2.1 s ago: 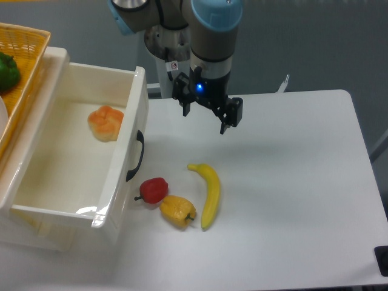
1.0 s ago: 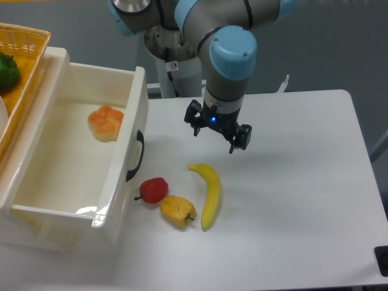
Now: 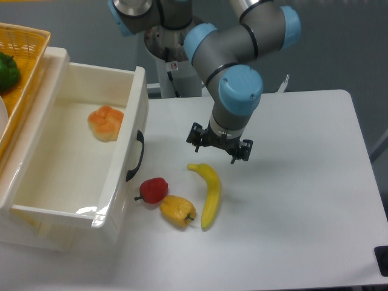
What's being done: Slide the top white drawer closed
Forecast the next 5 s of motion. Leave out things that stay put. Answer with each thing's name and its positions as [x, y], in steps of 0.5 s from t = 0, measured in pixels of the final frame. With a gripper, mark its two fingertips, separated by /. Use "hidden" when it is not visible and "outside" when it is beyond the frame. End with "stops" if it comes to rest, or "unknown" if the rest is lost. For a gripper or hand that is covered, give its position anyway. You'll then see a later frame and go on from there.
white drawer with black handle: [78, 149] [78, 149] [78, 149] [78, 149] [78, 149] [78, 149] [78, 149] [78, 149] [74, 149] [68, 150] [61, 149]
orange bread roll: [106, 123] [106, 123] [106, 123] [106, 123] [106, 123] [106, 123] [106, 123] [106, 123] [104, 123] [101, 123] [94, 123]
gripper: [231, 159]/[198, 148] [226, 167]/[194, 159] [212, 175]/[180, 167] [203, 179]/[171, 170] [194, 180]/[163, 170] [191, 181]/[159, 171] [186, 184]/[155, 172] [185, 184]/[153, 172] [181, 184]/[150, 171] [177, 183]/[146, 170] [171, 183]/[140, 170]

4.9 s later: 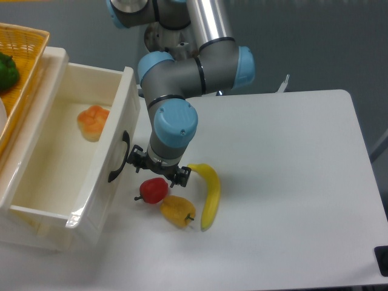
white drawer with black handle: [62, 149] [52, 147] [44, 146] [36, 144] [29, 141] [23, 141] [16, 139] [13, 139] stops
orange bread roll: [95, 123] [87, 121] [79, 120] [72, 119] [65, 117] [60, 115] [54, 113] [50, 113] [50, 113] hidden hidden
gripper: [172, 183]/[140, 170] [160, 182]/[129, 167] [155, 181]/[124, 166] [147, 180]/[116, 164] [139, 179]/[108, 162] [134, 179]/[104, 161] [126, 179]/[96, 160] [123, 178]/[94, 159] [123, 178]/[94, 159] [120, 177]/[91, 158] [118, 177]/[88, 158]

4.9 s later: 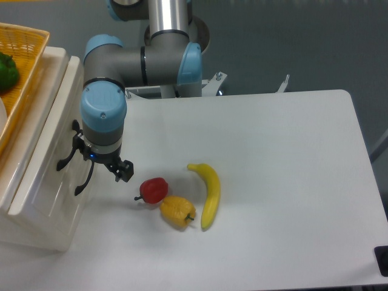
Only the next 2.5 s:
gripper: [118, 177]/[89, 158] [115, 177]/[86, 158] [132, 179]/[101, 161] [163, 178]/[132, 163] [210, 171]/[179, 155] [248, 161]/[220, 139]

